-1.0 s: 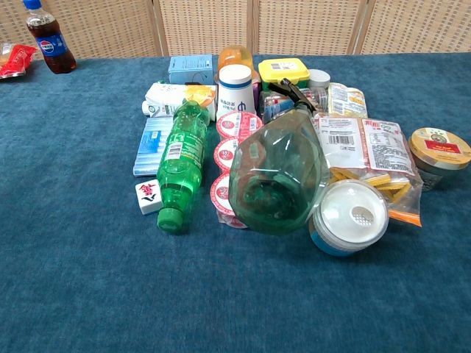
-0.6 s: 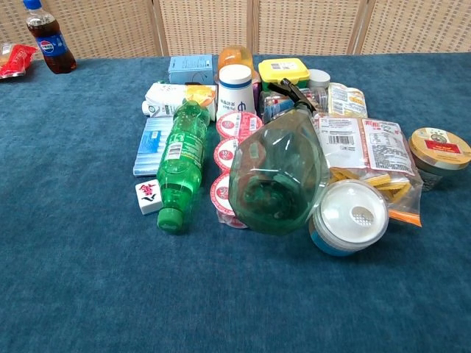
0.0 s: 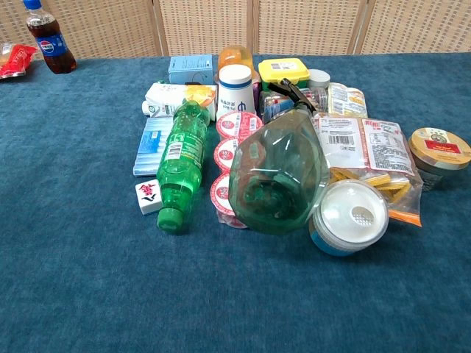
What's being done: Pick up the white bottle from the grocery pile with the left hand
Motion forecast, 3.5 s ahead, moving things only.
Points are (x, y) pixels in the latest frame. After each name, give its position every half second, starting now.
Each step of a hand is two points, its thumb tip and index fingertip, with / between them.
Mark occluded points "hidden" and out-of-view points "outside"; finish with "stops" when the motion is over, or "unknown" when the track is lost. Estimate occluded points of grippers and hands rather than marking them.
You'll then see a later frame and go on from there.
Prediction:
white cup-shaped bottle with blue logo: (236, 95) (236, 95) (236, 95) (236, 95) (236, 95) (236, 96) (233, 95) (232, 52)
five-fingered robot hand: outside (0, 88)/(15, 32) (114, 103)/(144, 46) (193, 99)/(209, 48) (235, 102)/(244, 55) (239, 101)/(247, 66) (235, 92)/(239, 65) (228, 37)/(230, 13)

